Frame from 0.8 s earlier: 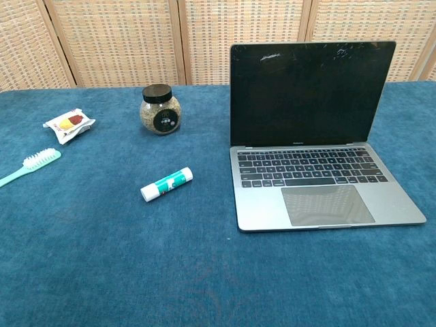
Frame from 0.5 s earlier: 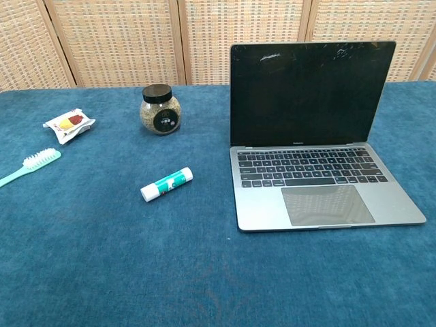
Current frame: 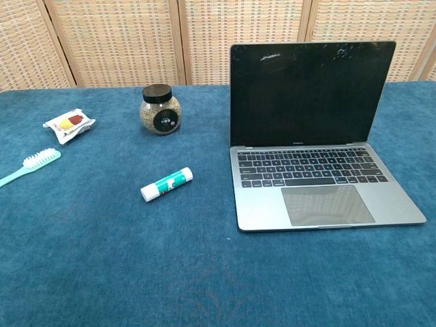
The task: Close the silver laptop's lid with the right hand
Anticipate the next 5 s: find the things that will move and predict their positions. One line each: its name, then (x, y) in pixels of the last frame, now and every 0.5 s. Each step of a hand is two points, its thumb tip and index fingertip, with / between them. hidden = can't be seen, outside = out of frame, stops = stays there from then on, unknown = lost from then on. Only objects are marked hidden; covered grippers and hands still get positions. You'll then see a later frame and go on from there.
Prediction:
five-fingered robot hand: outside outside outside outside (356, 20)/(347, 0) (341, 9)/(320, 7) (332, 0)/(306, 8) (317, 8)/(298, 25) (311, 15)/(294, 31) (309, 22)/(296, 44) (316, 27)/(302, 46)

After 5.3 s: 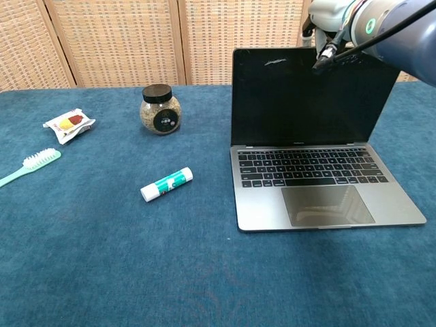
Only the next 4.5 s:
silver laptop: (319, 138) (320, 142) (322, 149) (324, 165) (322, 186) stops
five-fingered robot hand: (320, 30)/(307, 48) (328, 33)/(314, 57) (343, 48)/(326, 71) (367, 76)/(346, 101) (386, 115)/(360, 141) (411, 152)/(381, 173) (406, 183)/(378, 201) (409, 164)/(383, 177) (420, 168)/(387, 76) outside

